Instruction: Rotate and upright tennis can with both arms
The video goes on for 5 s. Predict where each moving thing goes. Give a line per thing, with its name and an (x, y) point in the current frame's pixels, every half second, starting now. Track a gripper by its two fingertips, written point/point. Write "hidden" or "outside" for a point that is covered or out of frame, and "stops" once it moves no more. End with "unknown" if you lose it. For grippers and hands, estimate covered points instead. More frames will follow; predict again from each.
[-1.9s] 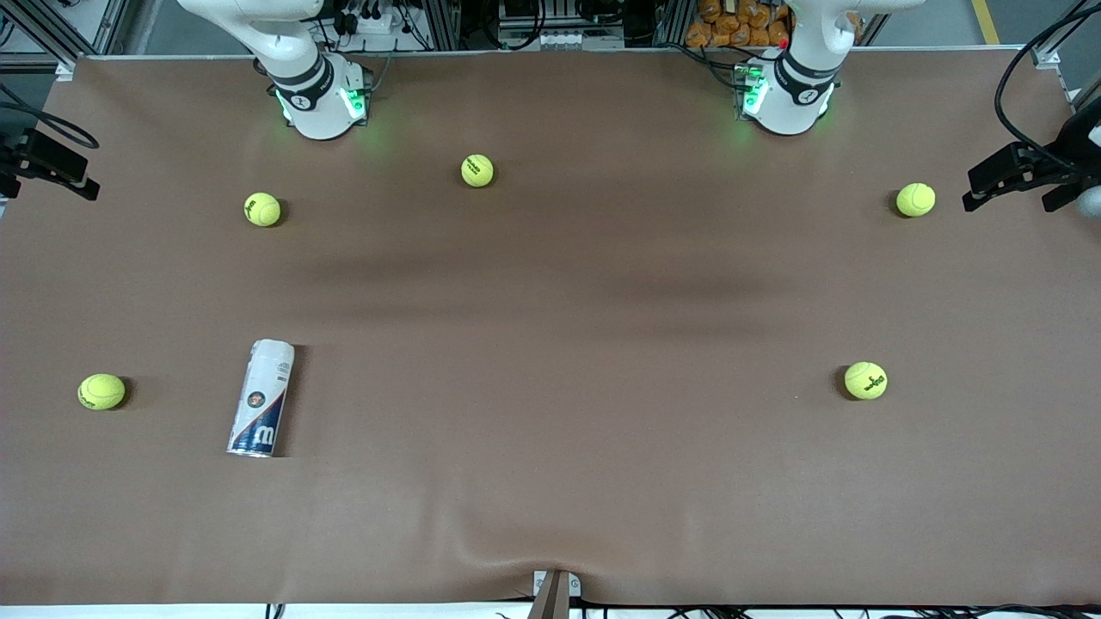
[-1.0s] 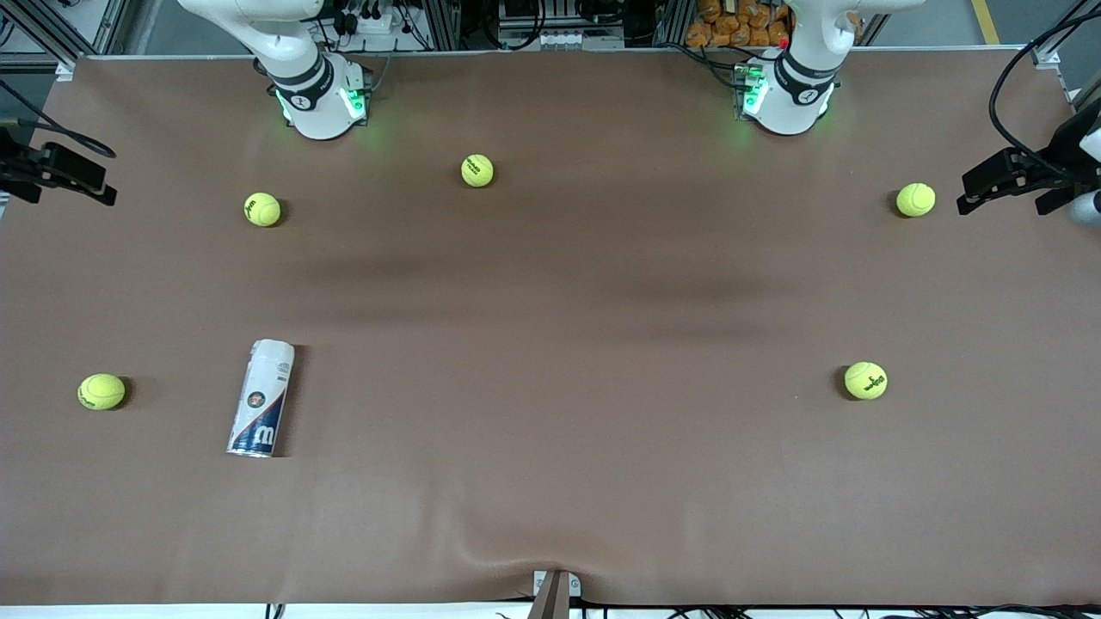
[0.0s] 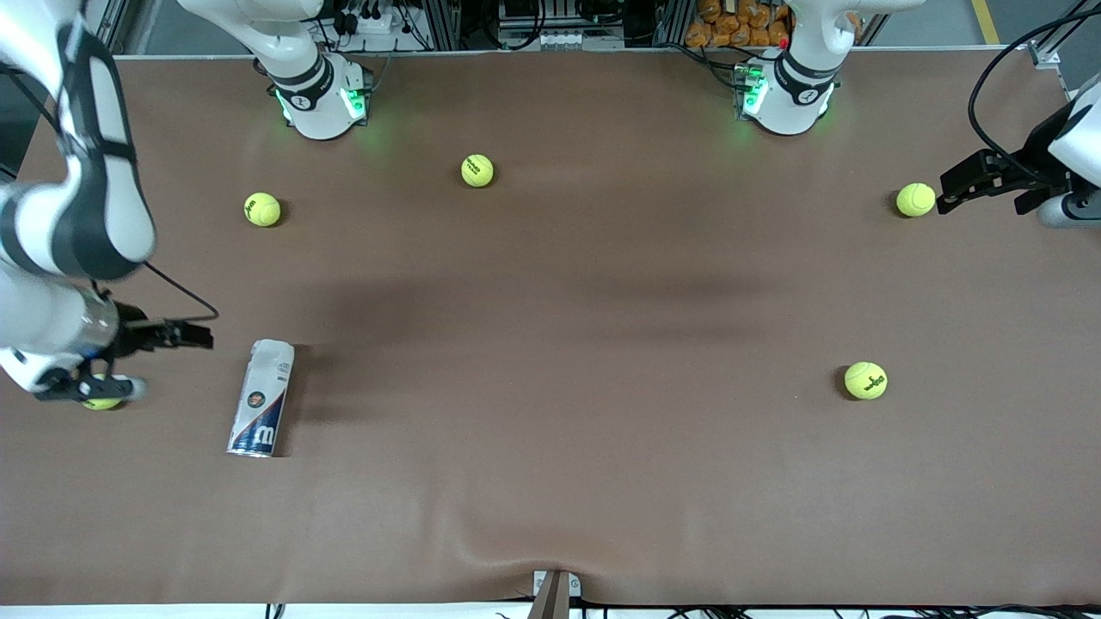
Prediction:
white and blue tennis can: (261, 397) (262, 397) (265, 398) (267, 399) (261, 407) (310, 416) (399, 422) (495, 377) (561, 318) (573, 307) (575, 306)
robot's right gripper: (153, 345)/(207, 343) (206, 383)/(252, 378) (241, 392)/(285, 386) (248, 394)/(291, 386) (253, 402)/(287, 395) (253, 425)/(283, 414) (365, 437)/(389, 409) (486, 394)/(498, 363) (563, 336)/(562, 307) (568, 330)/(564, 302) (577, 330)/(569, 293)

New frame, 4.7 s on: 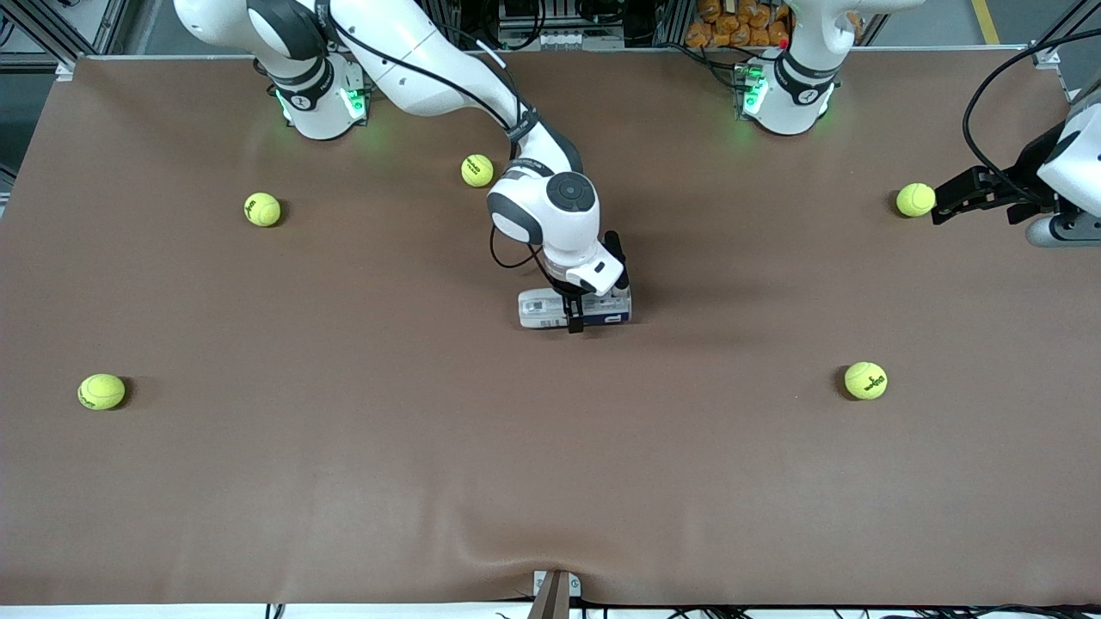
robot's left gripper: (937, 219)/(1007, 217) (935, 221)/(1005, 219) (889, 245)/(938, 245) (836, 279)/(866, 282) (818, 304)/(824, 308) (772, 292)/(771, 297) (716, 291)/(718, 298) (665, 289)/(670, 295) (634, 294)/(638, 297) (620, 299)/(624, 302) (615, 309)/(615, 309)
robot's right gripper: (572, 328)/(567, 298) (585, 325)/(577, 287) (538, 311)/(548, 266) (340, 402)/(394, 360) (152, 376)/(226, 345) (52, 276)/(124, 257) (38, 217)/(109, 215) (58, 187)/(128, 185) (45, 171)/(117, 176) (34, 179)/(108, 184) (15, 178)/(89, 185)

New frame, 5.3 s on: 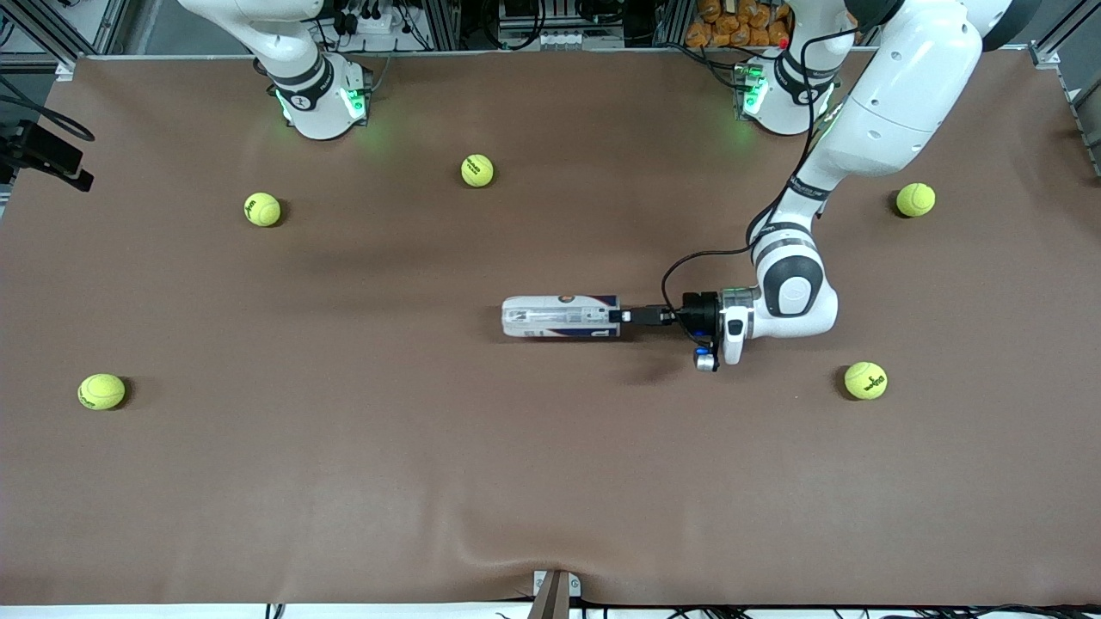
white and blue tennis can: (561, 316) (551, 307) (557, 290) (559, 277) (558, 263) stops
robot's left gripper: (608, 318)/(608, 318) (589, 314)/(591, 314) (573, 294)/(575, 293) (548, 269)/(550, 268) (540, 254)/(543, 253) (545, 261)/(548, 260) (541, 268)/(554, 262) (526, 271)/(558, 256) (539, 283)/(587, 256) (634, 318)/(689, 296) (745, 349)/(806, 339)
robot's right gripper: (13, 177)/(87, 185) (15, 177)/(90, 184) (16, 177)/(90, 184) (16, 177)/(90, 184) (15, 177)/(89, 184) (12, 177)/(87, 183) (16, 176)/(90, 181) (27, 176)/(98, 180) stops

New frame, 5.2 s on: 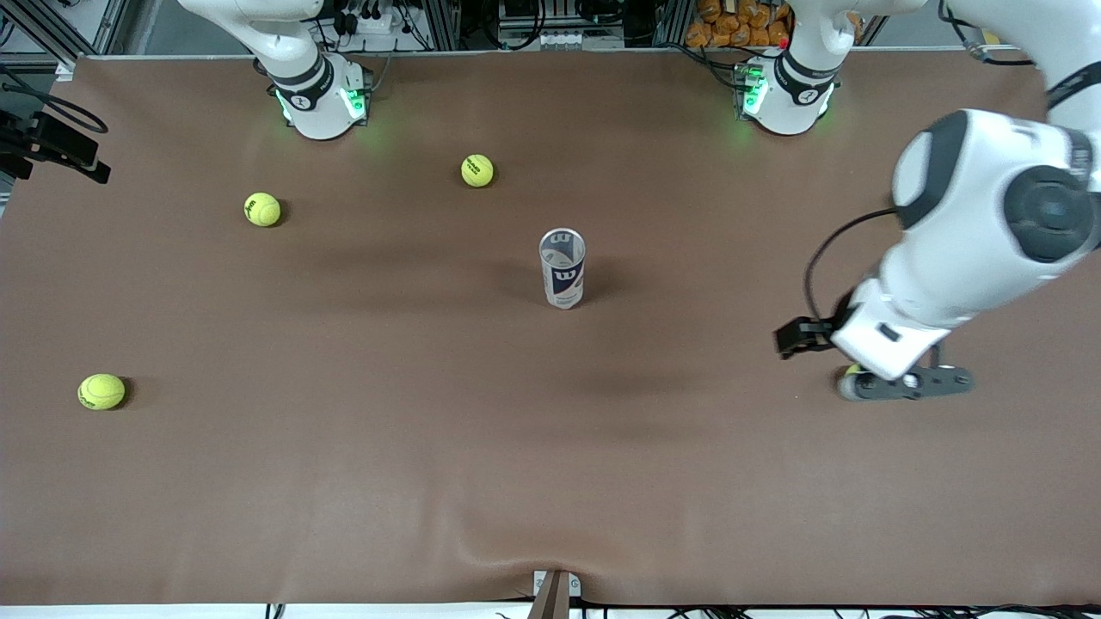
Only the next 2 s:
robot's left gripper: (786, 353)/(849, 349) (871, 313)/(941, 313) (950, 226)/(1025, 220) (956, 185)/(1032, 181) (952, 195)/(1028, 193)

